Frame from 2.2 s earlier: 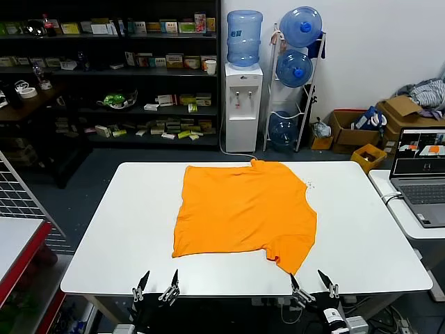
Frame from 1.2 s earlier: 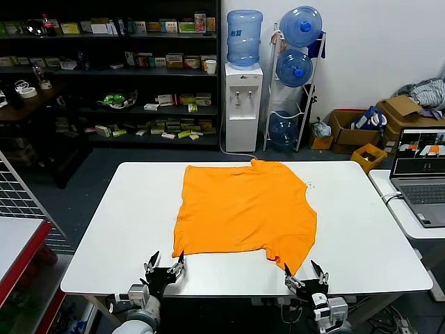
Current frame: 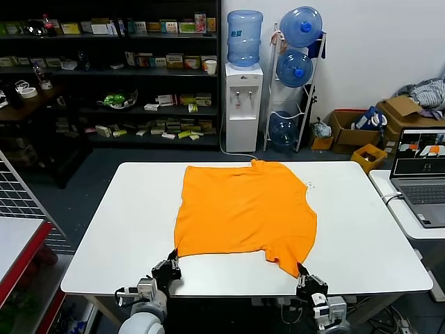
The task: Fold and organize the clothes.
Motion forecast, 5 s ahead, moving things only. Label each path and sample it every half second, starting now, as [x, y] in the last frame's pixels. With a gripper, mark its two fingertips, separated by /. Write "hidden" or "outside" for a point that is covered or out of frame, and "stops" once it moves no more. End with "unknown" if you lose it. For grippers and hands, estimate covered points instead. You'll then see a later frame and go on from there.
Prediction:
orange T-shirt: [246, 213] [246, 226] [245, 228] [245, 218] [245, 209] stops
robot's left gripper: [177, 257]/[178, 257] [169, 269]/[171, 269] [171, 259]/[173, 259] [176, 230]/[178, 231] [172, 220]/[174, 220] [163, 221]/[179, 222] [162, 240]/[187, 242] [162, 245]/[187, 247] [165, 242]/[187, 243] [175, 240]/[185, 240] [172, 240]/[173, 240]
robot's right gripper: [295, 261]/[293, 261] [304, 277]/[301, 278] [305, 255]/[302, 255] [304, 220]/[302, 220] [299, 206]/[297, 206] [304, 203]/[289, 205] [317, 227]/[292, 230] [317, 236]/[292, 238] [312, 240]/[295, 241] [306, 240]/[303, 240] [313, 243]/[311, 243]

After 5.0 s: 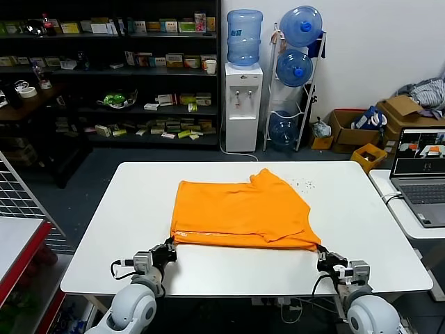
orange T-shirt: [244, 212] [242, 229] [242, 232] [241, 235] [241, 235] [241, 235] [241, 235] [241, 235] [241, 234] [241, 230] [241, 235]
robot's left gripper: [172, 240]/[173, 240] [165, 253]/[166, 253] [154, 253]/[169, 254] [158, 207]/[182, 206] [169, 192]/[190, 193] [170, 193]/[190, 194] [170, 195]/[191, 197] [176, 196]/[187, 197] [179, 194]/[180, 194] [174, 195]/[175, 195] [172, 202]/[174, 202]
robot's right gripper: [313, 243]/[311, 243] [314, 268]/[311, 268] [326, 250]/[305, 253] [309, 185]/[285, 186] [280, 176]/[258, 176] [272, 183]/[252, 185] [274, 187]/[255, 188] [268, 190]/[261, 190] [268, 187]/[267, 187] [276, 183]/[274, 183] [283, 200]/[281, 200]

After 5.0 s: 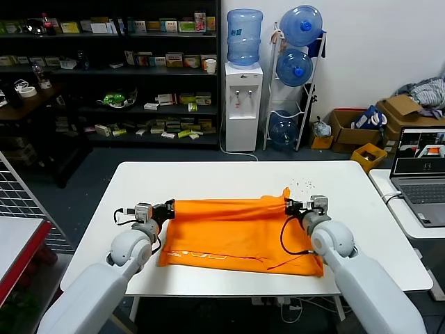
orange T-shirt: [241, 235] [241, 243] [241, 246] [241, 246] [241, 246] [239, 245] [227, 245] [188, 244] [144, 244] [161, 244] [173, 243]
robot's left gripper: [172, 202]/[174, 202] [174, 211]/[176, 211] [168, 222]/[183, 224] [163, 235]/[187, 237] [165, 238]/[183, 239] [171, 240]/[176, 240] [166, 236]/[168, 236] [117, 232]/[120, 232] [69, 226]/[71, 227] [142, 230]/[144, 229] [188, 225]/[190, 225]
robot's right gripper: [283, 200]/[281, 200] [287, 218]/[284, 219] [301, 225]/[282, 227] [309, 229]/[284, 232] [311, 231]/[285, 233] [310, 231]/[285, 233] [309, 228]/[283, 231] [301, 223]/[276, 225] [301, 224]/[276, 226] [304, 230]/[278, 232] [301, 234]/[275, 235]

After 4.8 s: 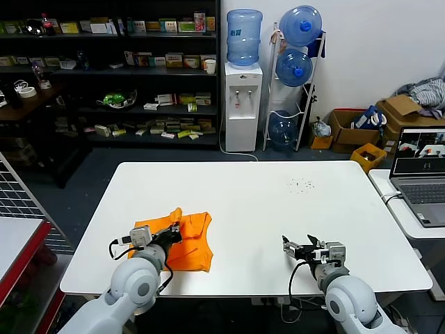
orange T-shirt: [171, 244] [175, 243] [177, 244] [177, 244] [177, 244] [177, 244] [177, 244] [171, 242] [146, 237] [117, 232] [109, 228]
robot's left gripper: [177, 226]/[179, 226] [195, 224]/[199, 224] [173, 223]/[192, 221] [138, 236]/[163, 237] [132, 241]/[156, 241] [139, 241]/[154, 240] [148, 240]/[149, 240] [145, 229]/[146, 229] [120, 217]/[121, 218] [79, 201]/[80, 202] [101, 209]/[103, 209]

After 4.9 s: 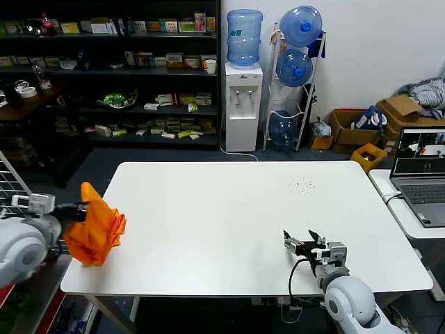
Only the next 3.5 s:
orange T-shirt: [94, 228] [168, 228] [219, 229] [232, 228] [234, 230] stops
robot's left gripper: [84, 204]/[86, 204] [195, 216]/[197, 216] [255, 217]/[256, 217] [262, 215]/[270, 213] [204, 219]/[225, 216] [148, 231]/[174, 230] [129, 240]/[157, 241] [124, 245]/[154, 246]
robot's right gripper: [304, 228]/[278, 229] [310, 237]/[284, 236] [314, 240]/[287, 238] [316, 232]/[289, 233] [327, 225]/[300, 230] [338, 222]/[309, 227] [348, 232]/[317, 235] [346, 234]/[314, 237]

